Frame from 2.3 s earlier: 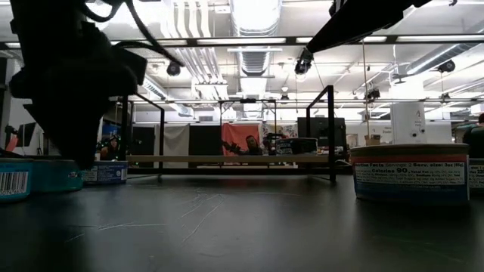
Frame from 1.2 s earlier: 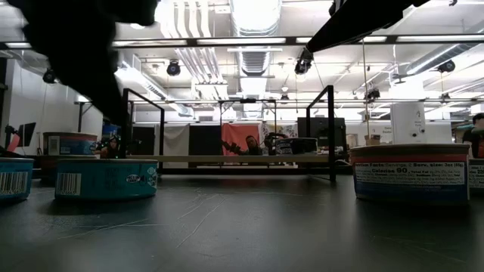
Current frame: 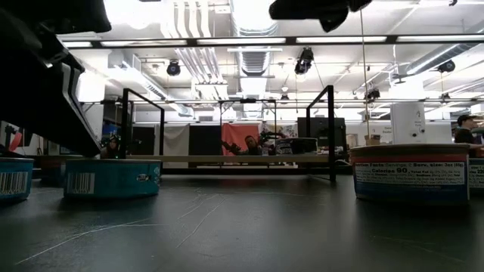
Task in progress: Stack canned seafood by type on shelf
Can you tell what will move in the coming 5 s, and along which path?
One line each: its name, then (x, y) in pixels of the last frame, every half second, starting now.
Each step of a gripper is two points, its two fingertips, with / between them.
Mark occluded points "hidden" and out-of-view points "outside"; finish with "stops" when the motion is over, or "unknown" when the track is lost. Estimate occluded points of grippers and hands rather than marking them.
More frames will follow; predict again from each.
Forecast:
teal seafood can: (112, 179) (112, 179) (112, 179) (105, 178) (94, 178) (88, 178) (98, 179) (125, 178) stops
left gripper: (92, 157)/(101, 152) (88, 132)/(95, 125) (78, 159)/(84, 153) (70, 160)/(76, 154) (62, 160)/(68, 154) (72, 160)/(78, 154) (101, 160)/(131, 156) (71, 143)/(166, 144) (154, 111)/(159, 107) (101, 127)/(106, 123) (96, 151)/(101, 147)
right gripper: (269, 10)/(272, 19) (219, 14)/(224, 25) (190, 31)/(195, 42) (186, 57)/(191, 66) (181, 72)/(191, 87) (185, 78)/(199, 95) (232, 86)/(239, 98) (254, 80)/(257, 88) (264, 88)/(268, 91) (253, 86)/(257, 91) (233, 89)/(237, 95)

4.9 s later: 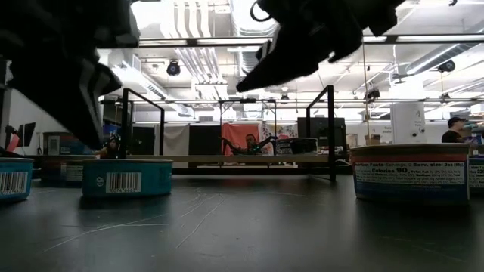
teal seafood can: (127, 178) (125, 175) (123, 171) (121, 158) (145, 168) (161, 178) (160, 178) (157, 178) (155, 178) (144, 169) (131, 159)
left gripper: (97, 150)/(102, 147) (91, 155)/(97, 151) (84, 160)/(92, 155) (85, 170)/(92, 165) (100, 159)/(106, 153) (121, 155)/(127, 151) (127, 161)/(133, 157) (124, 161)/(130, 157) (120, 162)/(127, 157) (118, 166)/(125, 161) (117, 172)/(124, 166)
right gripper: (237, 87)/(240, 92) (219, 98)/(223, 104) (202, 110)/(206, 116) (198, 111)/(202, 118) (206, 118)/(211, 125) (219, 143)/(224, 149) (214, 153)/(224, 165) (199, 147)/(216, 169) (183, 142)/(207, 174) (172, 139)/(195, 171) (162, 137)/(181, 166)

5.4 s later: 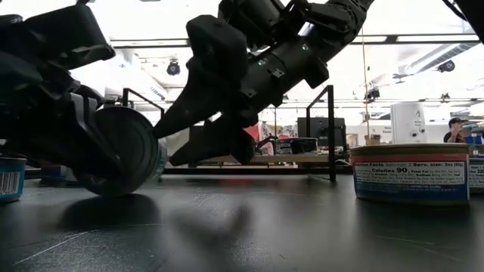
teal seafood can: (120, 151) (128, 151) (134, 151) (174, 151) (217, 60) (223, 67) (228, 73) (225, 78) (221, 86) (230, 101) (229, 123)
left gripper: (116, 177)/(123, 170) (119, 182)/(126, 175) (124, 178)/(131, 172) (123, 127)/(128, 122) (151, 39)/(156, 32) (169, 38)/(174, 28) (186, 36)/(190, 24) (190, 25)/(195, 18) (181, 7)/(186, 2) outside outside
right gripper: (154, 134)/(170, 162) (148, 131)/(165, 146) (144, 126)/(164, 138) (187, 128)/(197, 134) (240, 54)/(246, 60) (249, 58)/(254, 63) (252, 63)/(257, 67) (235, 66)/(244, 71) (225, 69)/(240, 74) (232, 84)/(245, 89) (230, 106)/(243, 110)

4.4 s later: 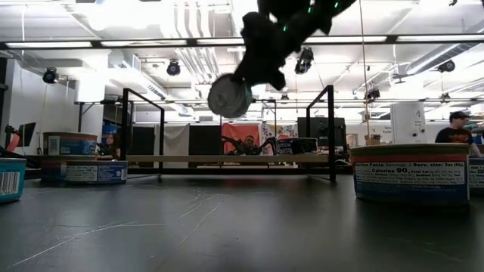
teal seafood can: (230, 96) (229, 121) (229, 130) (224, 134) (223, 135) (225, 135) (225, 136) (221, 141) (218, 148) stops
left gripper: outside outside outside outside outside outside outside outside outside (207, 47)/(213, 41) (214, 92)/(218, 88)
right gripper: (232, 79)/(245, 84) (229, 104)/(243, 108) (230, 114)/(243, 117) (226, 118)/(240, 122) (225, 121)/(240, 125) (226, 124)/(242, 127) (227, 123)/(241, 127) (224, 107)/(234, 116) (243, 80)/(248, 89) (278, 26)/(281, 32) (289, 17)/(292, 22)

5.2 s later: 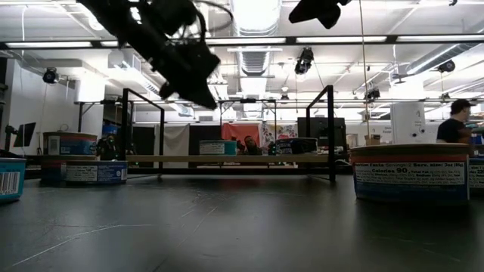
teal seafood can: (218, 148) (218, 148) (209, 148) (204, 148) (198, 148) (192, 148) (189, 148) stops
left gripper: (212, 109)/(216, 106) (227, 135)/(231, 133) (207, 142)/(212, 141) (208, 136)/(213, 134) (200, 138)/(205, 137) (194, 138)/(198, 137) (188, 131)/(191, 130) (188, 139)/(193, 139) (192, 146)/(197, 144) (189, 149)/(194, 148) (192, 152)/(197, 151)
right gripper: (289, 18)/(293, 23) (290, 20)/(294, 26) (293, 27)/(296, 32) (293, 28)/(297, 34) (293, 29)/(297, 34) (293, 29)/(297, 34) (293, 29)/(297, 34) (293, 29)/(297, 34) (294, 29)/(298, 35) (295, 31)/(298, 37) (295, 34)/(299, 39)

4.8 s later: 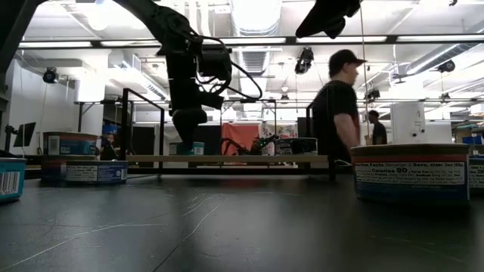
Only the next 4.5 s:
light blue seafood can: (4, 181) (4, 181) (4, 181) (4, 181) (4, 181) (4, 181) (4, 181) (4, 181) (4, 181) (24, 181)
left gripper: (186, 150)/(191, 150) (201, 154)/(207, 154) (208, 156)/(214, 156) (202, 132)/(208, 131) (197, 101)/(201, 100) outside outside outside outside (50, 159)/(58, 157)
right gripper: (295, 33)/(299, 39) (295, 35)/(300, 40) (296, 36)/(300, 41) (301, 46)/(305, 51) (307, 58)/(311, 63) (332, 47)/(338, 52) (358, 36)/(365, 41) (350, 37)/(357, 43) (340, 38)/(345, 45) (339, 39)/(345, 45)

